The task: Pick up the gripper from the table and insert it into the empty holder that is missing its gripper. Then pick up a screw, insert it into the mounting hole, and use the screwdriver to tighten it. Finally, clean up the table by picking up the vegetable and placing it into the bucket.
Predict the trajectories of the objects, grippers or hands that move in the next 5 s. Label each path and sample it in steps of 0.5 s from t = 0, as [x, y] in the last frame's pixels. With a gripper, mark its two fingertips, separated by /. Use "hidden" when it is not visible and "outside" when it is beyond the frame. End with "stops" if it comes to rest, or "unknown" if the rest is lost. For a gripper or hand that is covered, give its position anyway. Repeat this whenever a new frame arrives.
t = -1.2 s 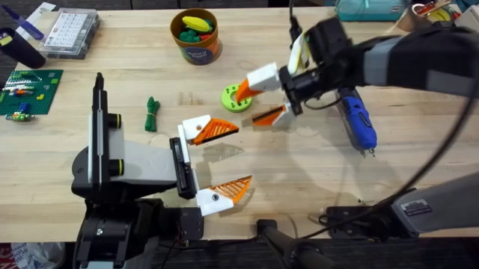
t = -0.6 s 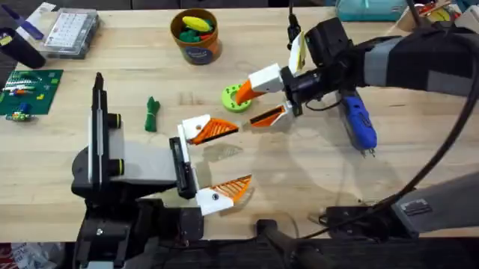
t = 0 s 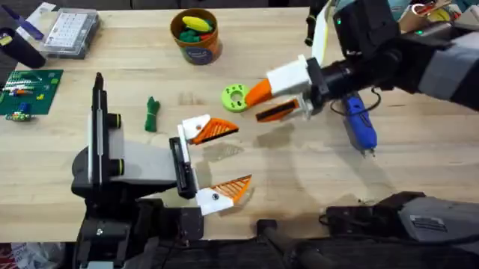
orange ribbed gripper finger: [213, 131] [213, 131] [213, 131] [213, 131] [213, 130] [211, 129] [209, 126] stops
left gripper: [239, 130]/[251, 175] [239, 130]/[251, 175] [239, 130]/[251, 175] [239, 130]/[251, 175] [238, 129]/[251, 175] [237, 127]/[251, 172] [234, 123]/[250, 169] [231, 121]/[249, 165] [229, 120]/[249, 162] [229, 120]/[249, 163] [231, 123]/[250, 165]
right gripper: [246, 105]/[257, 119] [252, 125]/[256, 125] [238, 125]/[244, 126] [223, 125]/[231, 129] [222, 127]/[226, 130] [220, 126]/[224, 129] [216, 123]/[220, 126] [214, 121]/[217, 124] [212, 120]/[216, 123] [210, 120]/[215, 124] [208, 120]/[215, 125]

